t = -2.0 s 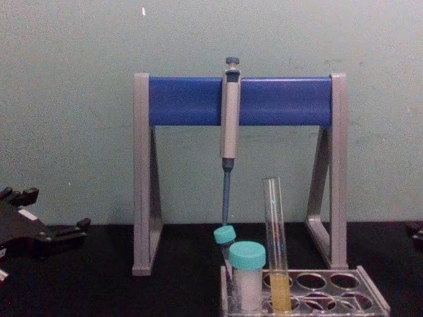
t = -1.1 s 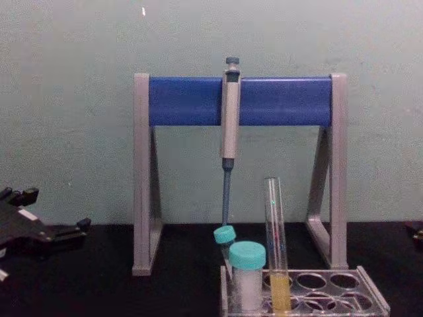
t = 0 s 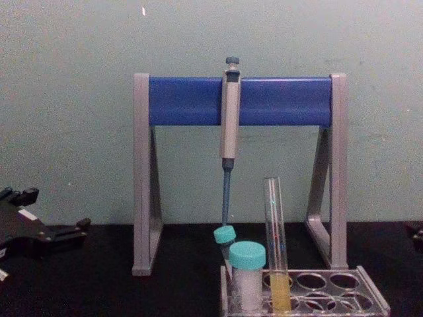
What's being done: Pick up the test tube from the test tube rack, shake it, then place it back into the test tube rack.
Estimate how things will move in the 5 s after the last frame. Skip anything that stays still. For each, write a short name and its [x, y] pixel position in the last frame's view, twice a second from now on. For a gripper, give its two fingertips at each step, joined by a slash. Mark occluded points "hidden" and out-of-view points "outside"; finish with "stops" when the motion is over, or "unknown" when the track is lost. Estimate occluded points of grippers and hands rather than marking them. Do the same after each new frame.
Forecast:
robot's right gripper: [410, 226]/outside [410, 226]/outside [411, 227]/outside [410, 238]/outside [368, 246]/[416, 219] [308, 246]/[351, 220] [265, 235]/[306, 212] [247, 230]/[287, 209] [242, 232]/[282, 212] [242, 231]/[282, 211] [248, 227]/[276, 213]

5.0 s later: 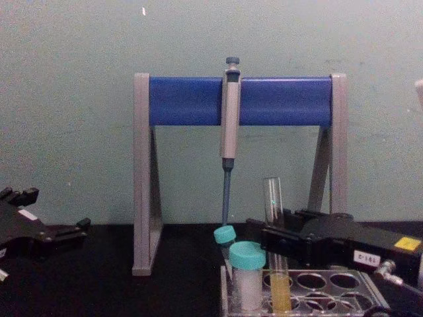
glass test tube with yellow liquid: [278, 260] [282, 260] [284, 256] [286, 243] [290, 217] [297, 175] [300, 158] [313, 160] [339, 167] [309, 167] [299, 164]
robot's right gripper: [248, 227]/[276, 213] [260, 223]/[270, 218] [261, 221]/[271, 216] [266, 207]/[276, 202] [271, 175]/[281, 170] [282, 126]/[292, 123] [283, 118]/[293, 115] [294, 118]/[305, 115] [327, 131]/[338, 127] [282, 136]/[292, 132] [281, 121]/[291, 118]

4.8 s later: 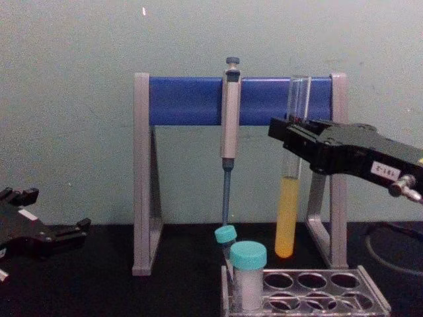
glass test tube with yellow liquid: [291, 167] [310, 159] [342, 182] [325, 189] [306, 176] [323, 169] [339, 174] [321, 192] [313, 183] [309, 170] [311, 171]
robot's right gripper: [275, 124]/[286, 120] [296, 117]/[307, 114] [337, 137]/[348, 132] [303, 148]/[314, 144] [285, 129]/[296, 127] [300, 125]/[310, 123] [332, 131]/[343, 128] [308, 151]/[319, 147] [279, 131]/[290, 128] [295, 129]/[305, 126] [297, 129]/[307, 126]

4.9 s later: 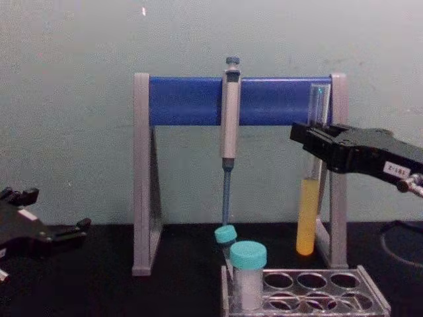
glass test tube with yellow liquid: [312, 170] [308, 174] [305, 178] [297, 194] [290, 209] [284, 225] [282, 241] [283, 254] [283, 257] [281, 259] [280, 260]
robot's right gripper: [297, 128]/[308, 125] [296, 130]/[307, 128] [289, 134]/[299, 132] [275, 148]/[285, 145] [270, 163]/[280, 160] [264, 183]/[274, 179] [263, 200]/[273, 196] [263, 214]/[273, 210] [262, 218]/[272, 214] [255, 219]/[276, 212] [245, 222]/[285, 209]

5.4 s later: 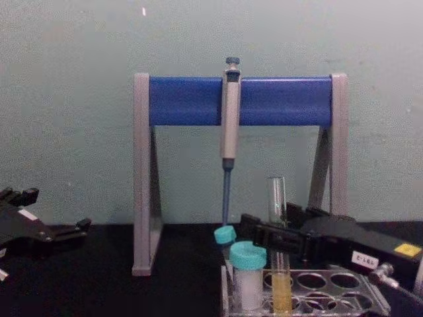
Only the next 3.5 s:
robot's right gripper: [244, 222]/[286, 209] [268, 150]/[313, 137] [360, 136]/[416, 125] [387, 235]/outside [375, 279]/outside stops

